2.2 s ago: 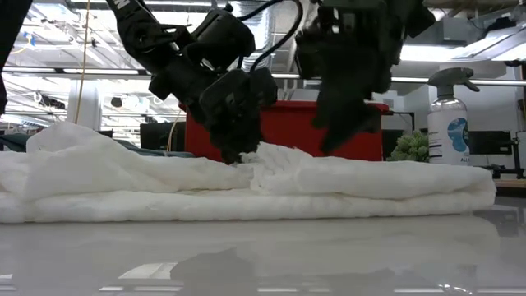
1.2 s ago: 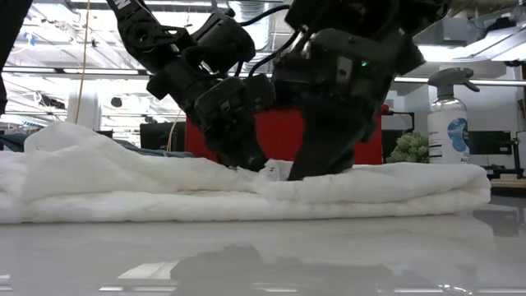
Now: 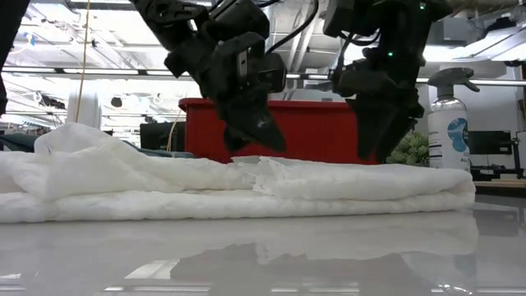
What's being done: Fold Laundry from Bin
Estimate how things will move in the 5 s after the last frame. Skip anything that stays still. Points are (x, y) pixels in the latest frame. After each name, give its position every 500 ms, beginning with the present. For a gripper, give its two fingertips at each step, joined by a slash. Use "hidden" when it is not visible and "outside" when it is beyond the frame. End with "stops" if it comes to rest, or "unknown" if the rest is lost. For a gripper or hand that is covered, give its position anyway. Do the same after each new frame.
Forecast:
white cloth: (226, 183) (226, 183) (226, 183) (224, 183) (220, 184) (218, 184) (220, 184) (220, 184) (219, 184) (219, 183) (237, 184)
robot's left gripper: (284, 146)/(284, 146) (333, 73)/(333, 73) (338, 134)/(338, 134) (321, 169)/(321, 169) (319, 171)/(319, 171) (315, 200)/(315, 200) (312, 219)/(312, 219) (311, 219)/(311, 219) (315, 200)/(315, 200) (237, 103)/(237, 103) (176, 182)/(176, 182)
robot's right gripper: (363, 160)/(380, 163) (356, 105)/(374, 114) (369, 134)/(391, 144) (351, 172)/(372, 176) (353, 207)/(375, 207) (353, 213)/(376, 217) (359, 213)/(384, 221) (364, 215)/(387, 225) (377, 221)/(381, 223) (377, 222)/(381, 224) (384, 217)/(388, 219)

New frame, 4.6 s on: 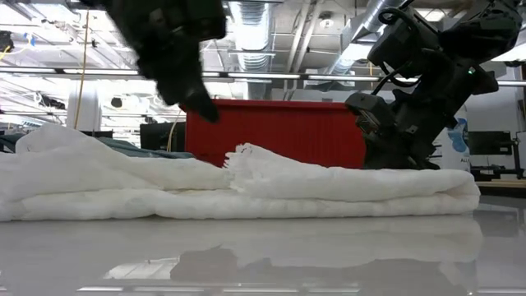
white cloth: (219, 183) (242, 185) (288, 186) (328, 177) (340, 165) (333, 163) (317, 161) (333, 160) (356, 158) (380, 156) (370, 155)
robot's left gripper: (219, 118)/(219, 118) (178, 188)/(178, 188) (257, 193)/(257, 193) (337, 191)/(337, 191) (354, 165)/(354, 165) (263, 108)/(263, 108) (205, 105)/(205, 105) (199, 186)/(199, 186) (290, 185)/(290, 185) (344, 154)/(344, 154) (271, 73)/(271, 73)
robot's right gripper: (377, 221)/(381, 224) (391, 215)/(395, 217) (418, 190)/(422, 192) (428, 140)/(432, 143) (396, 86)/(400, 89) (382, 94)/(386, 98) (368, 81)/(372, 85) (346, 53)/(350, 59) (360, 73)/(364, 78) (371, 74)/(374, 77) (344, 75)/(347, 79)

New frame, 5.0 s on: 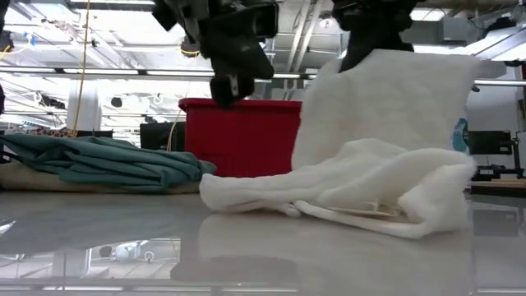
white cloth: (370, 155) (374, 160) (325, 177) (322, 183) (322, 188) (343, 186) (398, 167) (395, 158) (398, 152) (395, 156) (390, 156)
robot's left gripper: (271, 73)/(271, 73) (252, 89)/(252, 89) (247, 80)/(247, 80) outside (297, 73)/(297, 73) (309, 243)/(309, 243) (324, 230)/(324, 230) (312, 213)/(312, 213) (316, 207)/(316, 207) (280, 115)/(280, 115) (275, 104)/(275, 104)
robot's right gripper: (344, 75)/(347, 79) (335, 60)/(338, 67) (350, 16)/(350, 27) (335, 57)/(336, 64) (330, 63)/(330, 69) (326, 65)/(326, 71) (324, 92)/(325, 95) (341, 96)/(341, 99) (351, 80)/(351, 85) (338, 119)/(339, 123) (351, 88)/(344, 107)

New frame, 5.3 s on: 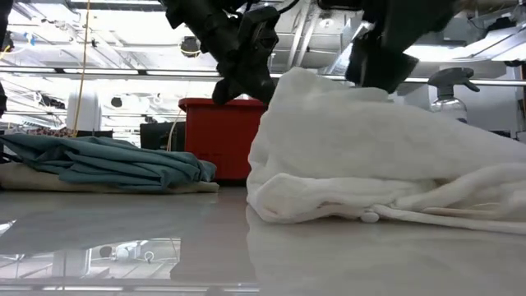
white cloth: (385, 163) (383, 163) (383, 163) (382, 175) (380, 182) (379, 181) (382, 182) (385, 182) stops
robot's left gripper: (279, 102)/(279, 102) (311, 55)/(311, 55) (340, 52)/(340, 52) (290, 153)/(290, 153) (274, 157)/(274, 157) (292, 49)/(292, 49) (296, 204)/(296, 204) (300, 216)/(300, 216) (313, 189)/(313, 189) (294, 45)/(294, 45) (305, 167)/(305, 167)
robot's right gripper: (404, 43)/(376, 94) outside/(421, 19) (398, 33)/(393, 56) (384, 107)/(389, 116) (404, 201)/(405, 197) (408, 199)/(407, 196) (406, 195)/(406, 192) (355, 31)/(360, 38) (325, 161)/(333, 159) (328, 193)/(335, 190) (328, 194)/(335, 191)

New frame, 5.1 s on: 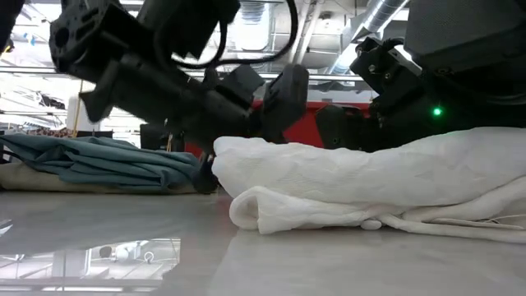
white cloth: (388, 183) (400, 183) (401, 183) (401, 183) (401, 183) (396, 178) (389, 172) (319, 157) (223, 118) (168, 72) (150, 84)
robot's left gripper: (302, 181)/(302, 181) (305, 163)/(305, 163) (293, 69)/(293, 69) (276, 29)/(277, 26) (255, 55)/(267, 21) (241, 80)/(256, 45) (229, 93)/(244, 61) (177, 69)/(193, 46) (137, 56)/(152, 32) (107, 3)/outside outside
robot's right gripper: (328, 194)/(335, 191) (328, 171)/(335, 168) (341, 56)/(340, 63) (358, 82)/(347, 103) (360, 144)/(327, 164) (373, 212)/(346, 228) (351, 222)/(348, 224) (309, 138)/(307, 140) (257, 64)/(255, 67) (218, 15)/(217, 18) (173, 3)/(172, 6)

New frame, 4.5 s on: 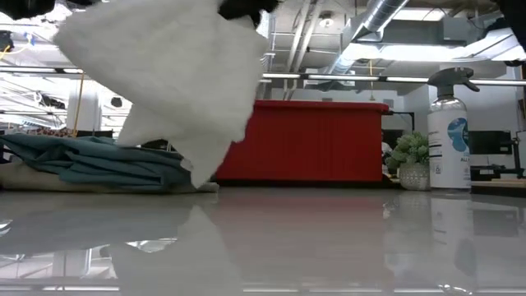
white cloth: (168, 72) (150, 84) (132, 96) (113, 109) (120, 126) (125, 136) (127, 136) stops
robot's left gripper: (107, 3)/outside outside outside outside outside (108, 17)/outside (136, 42)/(147, 27) (157, 91)/(158, 91) (145, 154)/(145, 154) (154, 98)/(154, 98) (195, 69)/(195, 69)
robot's right gripper: (218, 15)/(217, 18) (173, 3)/(172, 6) (125, 33)/(126, 36) (158, 80)/(159, 82) (161, 126)/(162, 128) (172, 107)/(183, 119) (203, 23)/(205, 45) outside outside outside (280, 12)/(286, 21)

